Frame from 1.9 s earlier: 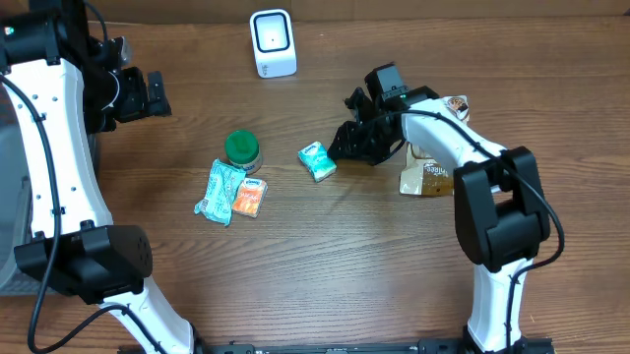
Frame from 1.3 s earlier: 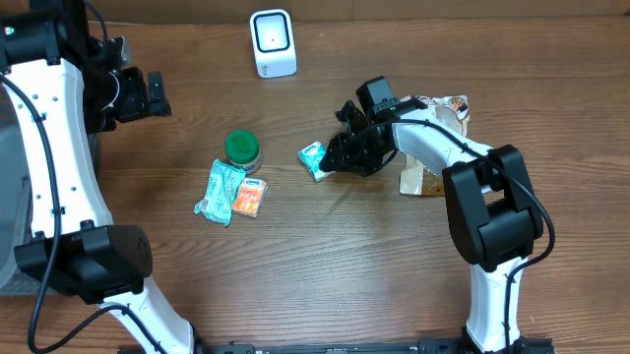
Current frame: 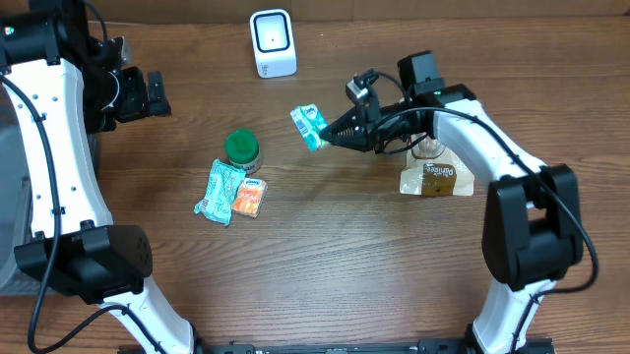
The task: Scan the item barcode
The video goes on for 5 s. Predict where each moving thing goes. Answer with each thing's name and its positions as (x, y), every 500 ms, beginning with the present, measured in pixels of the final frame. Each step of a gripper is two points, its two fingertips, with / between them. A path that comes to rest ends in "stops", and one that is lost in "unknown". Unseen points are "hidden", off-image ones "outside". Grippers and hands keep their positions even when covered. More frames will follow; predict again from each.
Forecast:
small teal tissue pack: (310, 127) (313, 119) (321, 120) (329, 110) (354, 81) (338, 80) (308, 77) (283, 18) hidden (278, 24) hidden
robot's right gripper: (323, 138)/(323, 138) (329, 133)/(329, 133) (337, 135)/(337, 135) (348, 122)/(348, 122) (369, 99)/(369, 99) (348, 102)/(348, 102) (323, 103)/(323, 103) (300, 12)/(300, 12) (281, 27)/(281, 27) (288, 29)/(288, 29) (287, 34)/(287, 34)

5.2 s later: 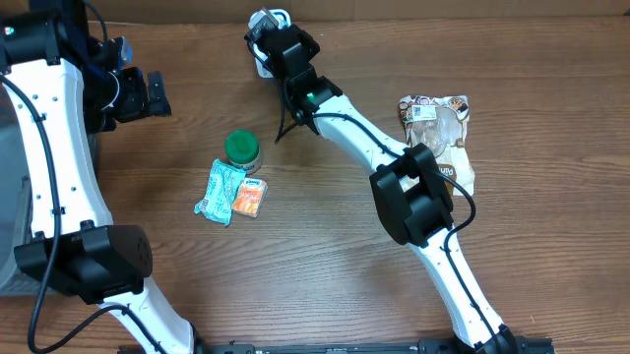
small teal tissue pack: hidden hidden (341, 78) (397, 141) (417, 146) (423, 144) hidden hidden (423, 144) stops
beige and brown snack pouch: (436, 146) (436, 146) (436, 146) (439, 147) (453, 150) (461, 150) stops
robot's right gripper: (286, 33)/(286, 33) (297, 27)/(298, 27) (385, 102)/(386, 102) (408, 147)/(408, 147) (427, 151)/(437, 154) (407, 129)/(448, 137) (356, 141)/(383, 148) (275, 185)/(296, 187) (252, 199)/(270, 201) (256, 207)/(266, 208) (256, 206)/(262, 207)

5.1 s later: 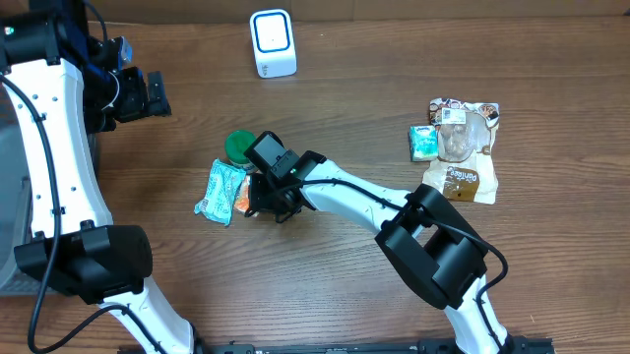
small orange tissue pack: (249, 197) (286, 203) (303, 190) (316, 180) (315, 180) (310, 178) (305, 176) (301, 169) (307, 144) (344, 107) (352, 105)
robot's right gripper: (260, 208)/(261, 208) (296, 209)/(296, 209) (325, 181)/(328, 178) (316, 163)/(343, 152) (321, 177)/(339, 174) (323, 183)/(333, 181) (325, 187)/(326, 187) (312, 170)/(312, 170) (314, 158)/(314, 158) (358, 121)/(358, 121) (364, 119)/(364, 119)

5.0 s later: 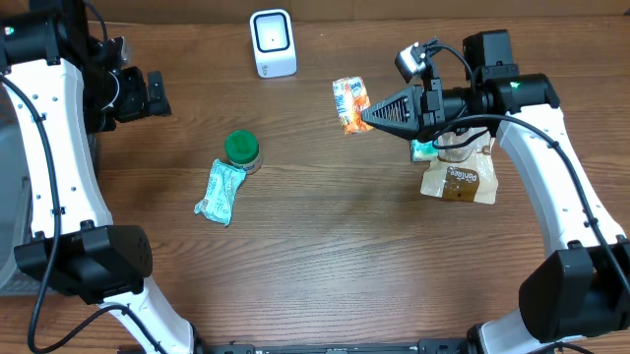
small orange tissue pack: (352, 105) (330, 123) (308, 49) (289, 6) (280, 8) hidden hidden (337, 59) (362, 84) (405, 126) (430, 151)
robot's right gripper: (364, 119)/(364, 119) (343, 135)/(343, 135) (333, 51)/(333, 51) (298, 16)/(298, 16) (286, 36)/(286, 35) (282, 37)/(282, 37) (284, 38)/(284, 38) (324, 62)/(324, 62) (405, 98)/(405, 98) (439, 131)/(439, 131) (429, 147)/(458, 156)

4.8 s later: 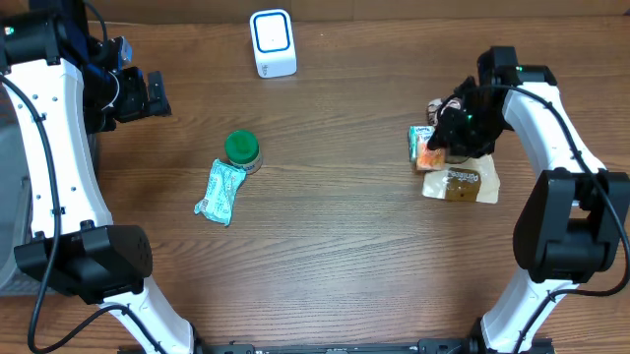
jar with green lid: (243, 151) (243, 151) (243, 151) (243, 151) (243, 151) (248, 154) (259, 159) (263, 160) (263, 160) (263, 160) (271, 163)
robot's right gripper: (429, 146)/(450, 152) (423, 108)/(455, 117) (270, 114)/(310, 95) (226, 152)/(260, 124) (227, 160)/(259, 131) (233, 160)/(256, 138) (251, 168)/(274, 148) (291, 138)/(323, 123) (238, 158)/(270, 124) (247, 171)/(272, 144) (256, 170)/(274, 151)

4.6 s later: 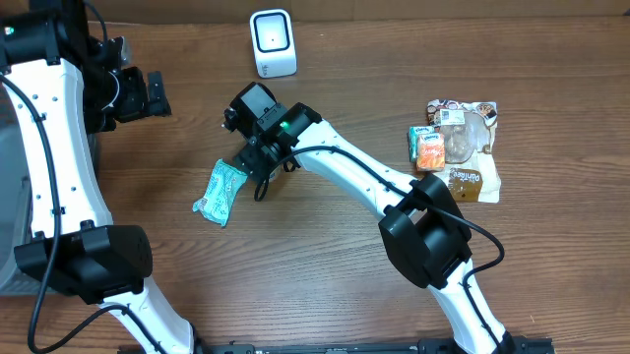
jar with green lid: (263, 160) (273, 164) (283, 168) (287, 170) (287, 170) (287, 170) (287, 170) (287, 170) (287, 170) (286, 170) (275, 132)
robot's right gripper: (248, 169)/(269, 146) (261, 171)/(278, 152) (286, 183)/(293, 156) (262, 156)/(294, 118) (265, 158)/(308, 140) (265, 164)/(303, 139) (270, 170)/(303, 144) (273, 173)/(302, 150) (277, 171)/(299, 154) (272, 171)/(294, 155) (265, 116)/(280, 103)

